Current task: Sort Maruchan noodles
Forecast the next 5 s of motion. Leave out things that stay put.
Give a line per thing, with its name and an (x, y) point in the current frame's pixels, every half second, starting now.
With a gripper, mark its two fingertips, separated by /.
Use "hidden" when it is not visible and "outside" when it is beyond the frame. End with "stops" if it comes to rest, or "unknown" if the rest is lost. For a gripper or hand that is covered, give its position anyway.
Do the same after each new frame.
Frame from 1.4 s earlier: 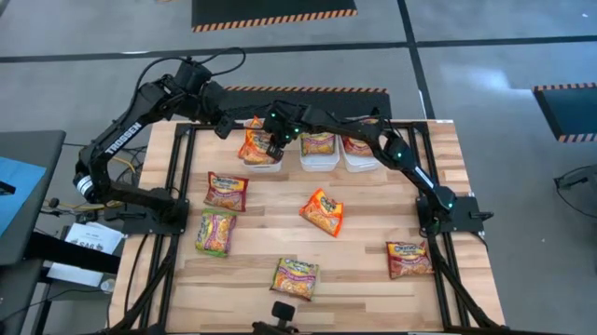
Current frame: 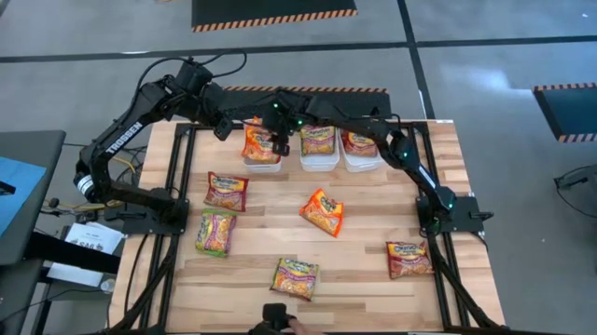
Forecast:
orange noodle packet: (260, 144) (260, 145) (260, 145) (260, 146) (260, 144) (260, 142) (260, 141) (267, 143) (268, 144) (270, 145) (273, 146)
robot's left gripper: (225, 118)/(232, 124) (225, 118)/(232, 124) (225, 118)/(232, 124) (224, 117)/(231, 124) (224, 117)/(231, 123) (224, 117)/(231, 123) (224, 117)/(231, 123) (223, 118)/(230, 124) (222, 120)/(229, 127) (219, 129)/(225, 137) (247, 146)/(253, 150)
robot's right gripper: (269, 140)/(270, 132) (266, 139)/(268, 127) (267, 142)/(269, 131) (269, 145)/(270, 136) (269, 139)/(269, 138) (268, 132)/(268, 132) (270, 130)/(269, 130) (272, 135)/(272, 135) (275, 133)/(273, 127) (285, 131)/(285, 122) (303, 109)/(305, 100)

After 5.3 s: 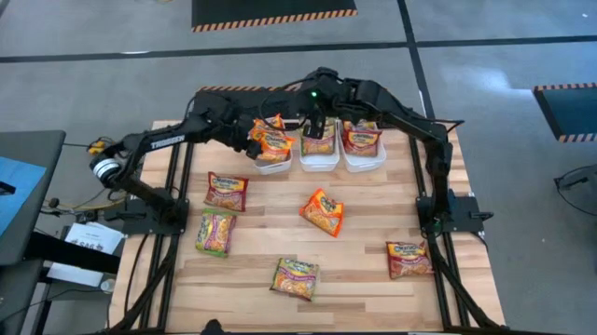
robot's left gripper: (258, 149)/(263, 152) (262, 156)/(268, 159) (262, 161)/(268, 163) (262, 156)/(267, 159) (274, 168)/(279, 173) (272, 173)/(277, 178) (259, 171)/(265, 176) (258, 170)/(264, 176) (250, 155)/(254, 162) (236, 155)/(241, 162) (234, 157)/(239, 164)
robot's right gripper: (305, 107)/(307, 98) (307, 109)/(309, 100) (308, 109)/(310, 100) (308, 108)/(311, 99) (308, 108)/(310, 99) (308, 111)/(310, 101) (308, 111)/(310, 102) (308, 112)/(310, 102) (326, 140)/(330, 132) (335, 180)/(339, 172) (385, 210)/(392, 204)

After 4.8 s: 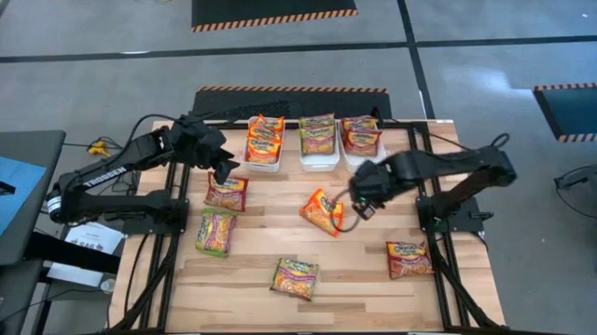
dark red noodle packet: (409, 260) (409, 260) (409, 260) (409, 259) (409, 260) (405, 260) (386, 240) (365, 194) (361, 159) (367, 141) (364, 147)
robot's right gripper: (371, 197)/(377, 191) (397, 230)/(405, 220) (406, 248)/(412, 237) (413, 253)/(416, 241) (409, 254)/(413, 244) (409, 252)/(409, 252) (387, 238)/(387, 238) (369, 202)/(369, 202) (374, 139)/(374, 139) (371, 140)/(371, 140) (363, 148)/(363, 147)

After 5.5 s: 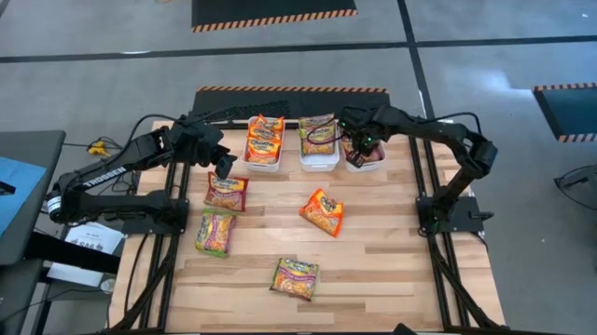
robot's left gripper: (230, 151)/(237, 157) (230, 151)/(237, 157) (223, 154)/(230, 160) (227, 180)/(233, 184) (212, 204)/(220, 207) (242, 200)/(246, 206) (268, 219)/(268, 226) (282, 242)/(282, 250) (292, 252)/(291, 260) (291, 259)/(291, 268) (290, 266)/(289, 269)
robot's right gripper: (362, 150)/(365, 146) (364, 147)/(370, 139) (358, 138)/(364, 129) (357, 135)/(362, 127) (353, 139)/(359, 131) (349, 150)/(355, 142) (348, 188)/(354, 180) (352, 216)/(358, 208) (348, 226)/(354, 216) stops

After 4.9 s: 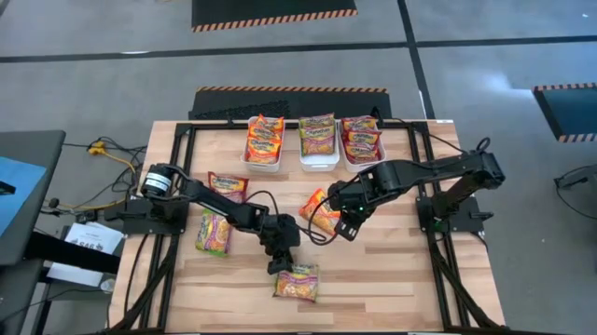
green noodle packet: (297, 282) (295, 281) (289, 271) (292, 241) (294, 212) (295, 192) (292, 187) (292, 184) (293, 182) (295, 187) (306, 177)
robot's left gripper: (290, 264)/(290, 270) (291, 268)/(291, 268) (286, 258)/(286, 258) (287, 233)/(287, 233) (289, 200)/(289, 200) (286, 184)/(286, 184) (284, 180)/(284, 180) (284, 177)/(284, 177) (287, 175)/(287, 175) (286, 172)/(287, 176) (289, 166)/(291, 174)
robot's right gripper: (345, 225)/(351, 215) (345, 224)/(351, 215) (343, 219)/(349, 210) (343, 202)/(348, 193) (334, 180)/(338, 170) (317, 175)/(318, 163) (303, 178)/(303, 165) (298, 181)/(298, 169) (297, 182)/(298, 173) (298, 182)/(298, 181) (310, 180)/(310, 178)

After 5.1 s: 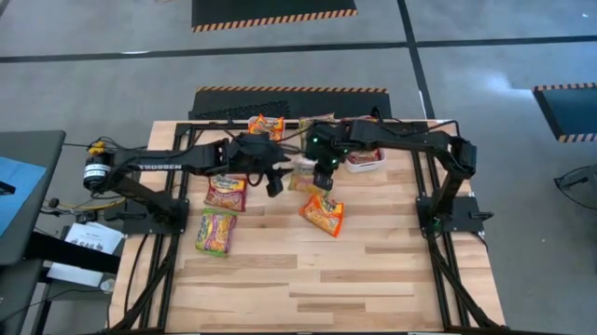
green noodle packet: (308, 175) (317, 139) (318, 139) (317, 141) stops
robot's left gripper: (291, 160)/(293, 169) (291, 135)/(294, 144) (281, 122)/(286, 130) (276, 126)/(281, 134) (272, 130)/(277, 137) (267, 133)/(271, 141) (255, 145)/(260, 151) (237, 151)/(242, 157) (225, 147)/(229, 155) (223, 158)/(225, 165) (225, 160)/(228, 166)
robot's right gripper: (313, 175)/(313, 173) (323, 138)/(323, 137) (324, 135)/(324, 133) (321, 137)/(321, 135) (322, 143)/(322, 141) (326, 145)/(327, 135) (328, 141)/(330, 129) (342, 152)/(345, 141) (339, 169)/(344, 158) (334, 190)/(338, 178) (324, 193)/(328, 180)

